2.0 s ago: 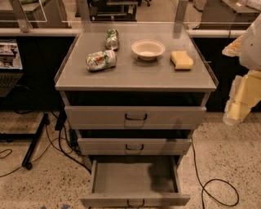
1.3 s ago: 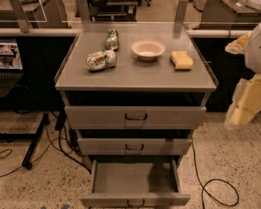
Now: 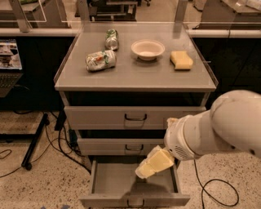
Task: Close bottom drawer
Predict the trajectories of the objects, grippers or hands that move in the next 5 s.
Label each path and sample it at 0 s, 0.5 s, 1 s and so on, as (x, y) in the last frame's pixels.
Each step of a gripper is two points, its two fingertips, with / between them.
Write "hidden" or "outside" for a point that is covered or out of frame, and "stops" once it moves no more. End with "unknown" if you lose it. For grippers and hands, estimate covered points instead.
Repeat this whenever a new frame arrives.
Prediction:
robot gripper with yellow fingers: (168, 121)/(139, 174) (160, 128)/(145, 157) (152, 136)/(150, 140) (152, 136)/(150, 140) (151, 137)/(149, 141) (161, 143)/(159, 147) (171, 150)/(169, 153) (177, 158)/(176, 162) (177, 169)/(176, 173) (176, 178)/(176, 182) (176, 187)/(176, 191)

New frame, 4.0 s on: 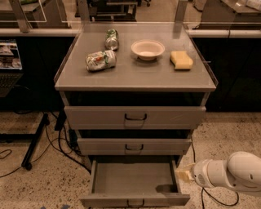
gray drawer with black handle: (135, 180) (135, 180) (135, 180) (135, 180) (135, 180) (135, 180) (135, 180) (135, 179) (135, 176) (135, 172) (135, 167)
robot gripper with yellow fingers: (177, 169)/(176, 173) (176, 178)/(176, 182) (176, 187)/(176, 191) (175, 194)/(175, 198) (172, 198)/(172, 202) (170, 203)/(171, 207) (169, 204)/(170, 207) (167, 202)/(168, 207) (167, 199)/(168, 203) (166, 193)/(167, 197) (166, 188)/(167, 192)

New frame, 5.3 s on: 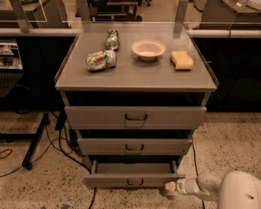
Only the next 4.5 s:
gray drawer with black handle: (135, 165) (134, 164) (134, 162) (134, 157) (134, 153) stops
robot gripper with yellow fingers: (166, 185)/(166, 189) (166, 183)/(167, 187) (168, 178)/(169, 182) (171, 170)/(171, 174) (173, 163)/(172, 167) (173, 165)/(173, 168) (175, 171)/(174, 175) (175, 178)/(175, 181) (176, 185)/(175, 188) (176, 185)/(175, 188)

